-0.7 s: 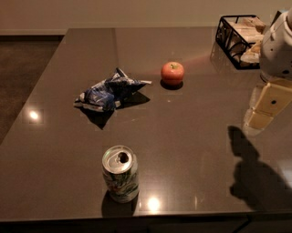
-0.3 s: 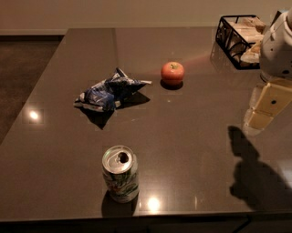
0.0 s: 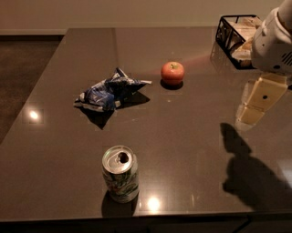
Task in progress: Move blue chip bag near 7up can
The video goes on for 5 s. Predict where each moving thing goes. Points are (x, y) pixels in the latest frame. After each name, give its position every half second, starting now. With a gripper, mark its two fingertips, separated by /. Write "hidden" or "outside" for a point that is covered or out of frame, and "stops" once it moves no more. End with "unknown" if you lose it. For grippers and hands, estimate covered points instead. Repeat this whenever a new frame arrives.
blue chip bag: (109, 92) (109, 92) (109, 92) (109, 92) (109, 92) (109, 93) (107, 96) (108, 98) (118, 98) (126, 102) (134, 109)
robot gripper: (243, 127)/(245, 97) (211, 111)/(213, 84) (180, 100)/(182, 76) (153, 94)/(155, 72) (135, 97)/(137, 75) (124, 100)/(126, 80) (121, 99)/(123, 87) (122, 97)/(123, 90) (130, 94)/(130, 89) (138, 95)/(138, 90) (146, 102)/(146, 95)

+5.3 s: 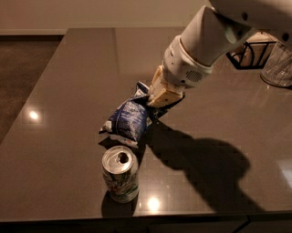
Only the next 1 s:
blue chip bag: (139, 114) (144, 121) (150, 128)
robot gripper: (152, 106)/(151, 99) (159, 112)/(157, 104) (166, 117)/(163, 109)

